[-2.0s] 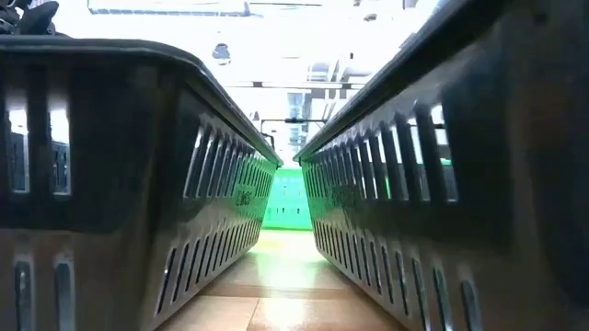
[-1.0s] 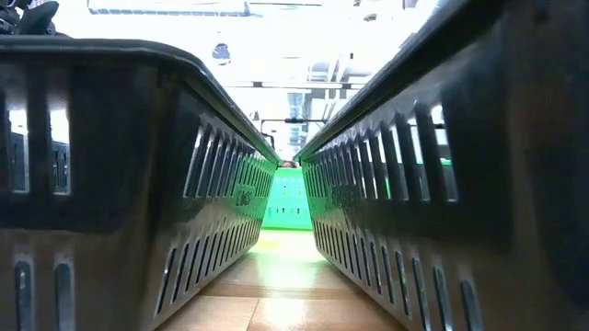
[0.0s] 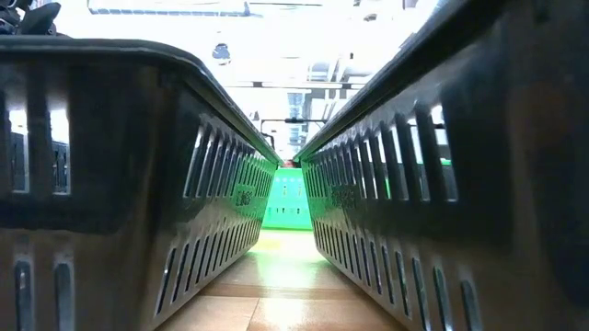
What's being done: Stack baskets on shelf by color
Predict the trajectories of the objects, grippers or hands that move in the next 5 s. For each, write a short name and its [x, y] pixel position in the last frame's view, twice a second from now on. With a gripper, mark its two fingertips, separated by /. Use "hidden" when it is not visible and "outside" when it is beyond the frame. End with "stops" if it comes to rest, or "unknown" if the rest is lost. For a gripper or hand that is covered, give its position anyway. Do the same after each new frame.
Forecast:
robot's left gripper: [50, 7]/outside [60, 13]/outside [97, 21]/[78, 1] [127, 48]/[122, 31] outside outside [162, 41]/[162, 29] [153, 105]/[152, 100] [118, 175]/[110, 172] [113, 187]/[107, 188] [101, 175]/[101, 175]
robot's right gripper: [503, 106]/[487, 112] [494, 108]/[480, 114] [504, 87]/[488, 96] [533, 0]/[512, 21] outside outside/[495, 6] outside/[494, 11] outside/[493, 13] [519, 2]/[490, 28] stops

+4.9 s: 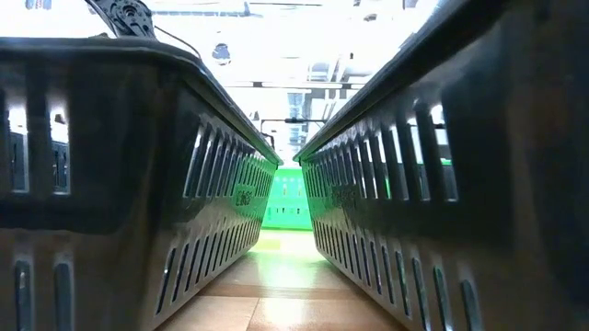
blue plastic basket: hidden hidden hidden [301, 112] [327, 154] [345, 168] [345, 168] [345, 168] [346, 168] [350, 168] [355, 168]
green plastic basket: [291, 199] [294, 199] [300, 199] [304, 199] stops
robot's left gripper: [98, 182]/[98, 182] [153, 124]/[153, 124] [232, 63]/[232, 63] [319, 96]/[319, 96] [330, 126]/[330, 126] [344, 122]/[339, 125] [311, 73]/[316, 72] [285, 135]/[285, 135] [283, 153]/[283, 153] [290, 156]/[290, 156] [291, 145]/[291, 145]
robot's right gripper: [518, 7]/[489, 33] [518, 6]/[489, 33] [517, 7]/[489, 34] [516, 24]/[488, 48] [515, 29]/[487, 53] [514, 47]/[487, 68] [514, 50]/[487, 70] stops

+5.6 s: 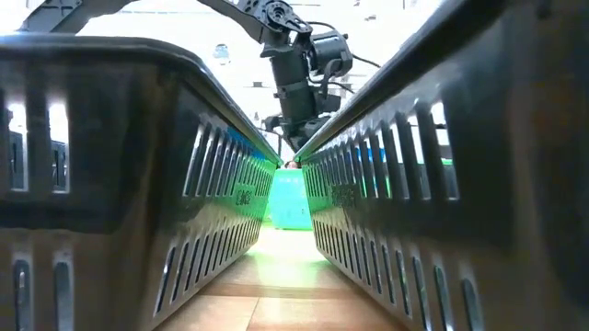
blue plastic basket: [361, 168] [370, 167] [385, 165] [396, 164] stops
robot's left gripper: [311, 167]/[311, 167] [336, 183]/[336, 183] [357, 166]/[357, 166] [367, 158]/[367, 158] [297, 117]/[297, 116] [208, 57]/[185, 53] [56, 117]/outside outside outside outside outside
robot's right gripper: [514, 50]/[488, 74] [515, 52]/[489, 76] [515, 52]/[489, 76] [515, 53]/[489, 77] [515, 57]/[489, 81] [517, 70]/[491, 92] stops

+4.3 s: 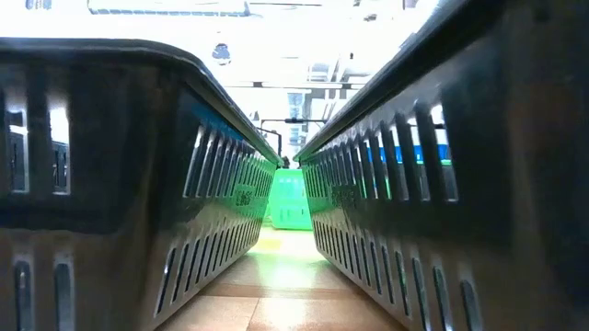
blue plastic basket: hidden hidden hidden [269, 26] [327, 37] [338, 46] [351, 62] [367, 80] [377, 103] [383, 126] [387, 144]
robot's left gripper: outside outside [112, 43]/[112, 43] [273, 23]/[273, 23] [317, 33]/[317, 33] [322, 46]/[322, 46] [324, 44]/[324, 44] [350, 63]/[350, 63] [363, 91]/[363, 91] [364, 96]/[363, 99] [371, 73]/[371, 79]
robot's right gripper: [515, 71]/[490, 92] [515, 71]/[490, 92] [515, 71]/[490, 92] [515, 72]/[490, 93] [480, 115]/[475, 129] [480, 140]/[481, 150] [475, 171]/[475, 171] stops

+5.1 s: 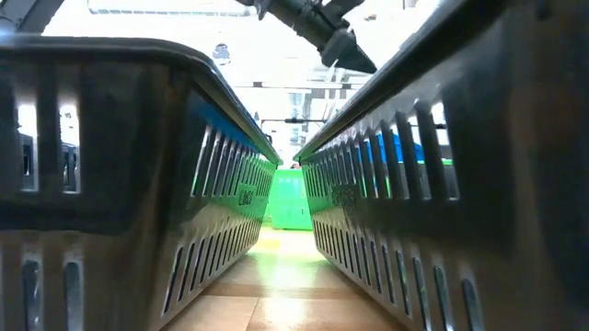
blue plastic basket: [387, 147] [387, 147] [387, 147] [387, 147] [387, 147] [388, 140] [383, 101] [381, 72] [384, 63] [391, 88] [382, 107]
robot's left gripper: [373, 67]/[375, 72] [356, 93]/[351, 100] [367, 85]/[359, 94] [362, 126]/[353, 137] [359, 127]/[355, 131] [354, 125]/[354, 125] [362, 107]/[362, 107] [344, 62]/[344, 62] [346, 71]/[346, 71] [348, 90]/[348, 90] [338, 104]/[338, 104]

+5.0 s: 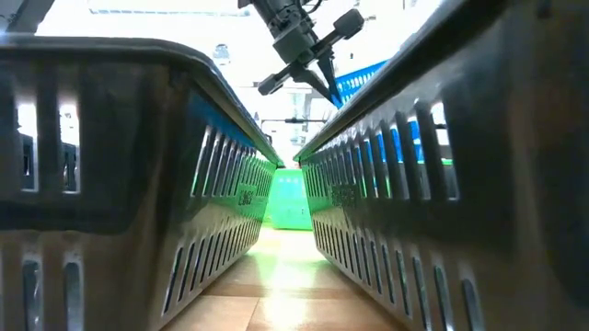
blue plastic basket: [382, 107] [383, 119] [384, 132] [387, 150] stops
robot's left gripper: [338, 104]/[338, 104] [342, 101]/[340, 102] [344, 100]/[342, 101] [355, 85]/[340, 97] [369, 12]/[353, 31] outside outside outside outside outside outside
robot's right gripper: [475, 172]/[476, 174] [475, 172]/[476, 174] [476, 173]/[477, 175] [476, 173]/[477, 175] [478, 173]/[478, 175] [479, 172]/[479, 175] [487, 177]/[486, 180] [492, 177]/[491, 180] [498, 176]/[496, 179] stops

